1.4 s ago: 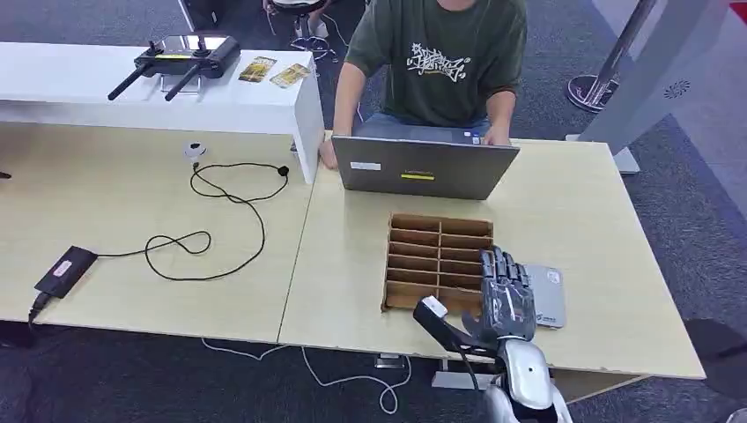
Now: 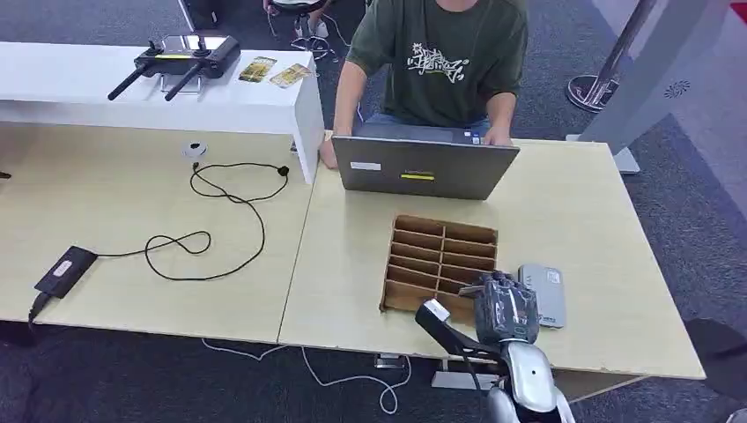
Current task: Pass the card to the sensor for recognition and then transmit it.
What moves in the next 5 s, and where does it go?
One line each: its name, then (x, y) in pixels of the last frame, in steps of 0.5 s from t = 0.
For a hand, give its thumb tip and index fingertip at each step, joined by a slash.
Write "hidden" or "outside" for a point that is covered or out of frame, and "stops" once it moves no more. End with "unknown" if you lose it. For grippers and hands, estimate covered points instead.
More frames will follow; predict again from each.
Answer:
yellow card: hidden (472, 289) (477, 280) (487, 270) (514, 259) (550, 253) (586, 250) (598, 219) (561, 158) (496, 106) hidden
robot hand: (461, 292)/(482, 279) (471, 294)/(480, 281) (480, 286)/(484, 275) (489, 277)/(495, 264) (523, 269)/(523, 255) (566, 267)/(563, 254) (596, 265)/(602, 253) (605, 235)/(614, 224) (571, 174)/(579, 161) (502, 112)/(511, 98) (474, 95)/(484, 79)
human hand on the right: (483, 145)/(490, 157) (482, 145)/(489, 157) (482, 145)/(489, 157) (482, 144)/(489, 156) (487, 143)/(494, 154) (504, 134)/(507, 144) (538, 136)/(532, 151) (568, 153)/(551, 171) (560, 126)/(540, 142) (481, 68)/(484, 91) (454, 65)/(469, 79)

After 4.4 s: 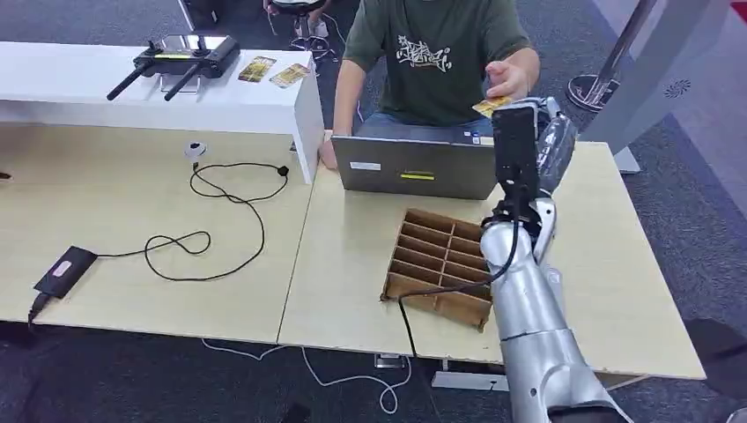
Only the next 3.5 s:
yellow card: (496, 106) hidden hidden (348, 63) (302, 72) (290, 75) stops
robot hand: (509, 117)/(517, 103) (476, 95)/(486, 78) (467, 97)/(480, 81) (450, 104)/(493, 63) (451, 120)/(504, 59) (467, 171)/(549, 120) (492, 215)/(595, 176) (523, 249)/(637, 221)
human hand on the right: (488, 69)/(488, 95) (455, 64)/(470, 78) (451, 67)/(463, 82) (373, 55)/(381, 68) (313, 57)/(320, 68) (391, 93)/(395, 106) (433, 113)/(436, 128) (430, 118)/(433, 133)

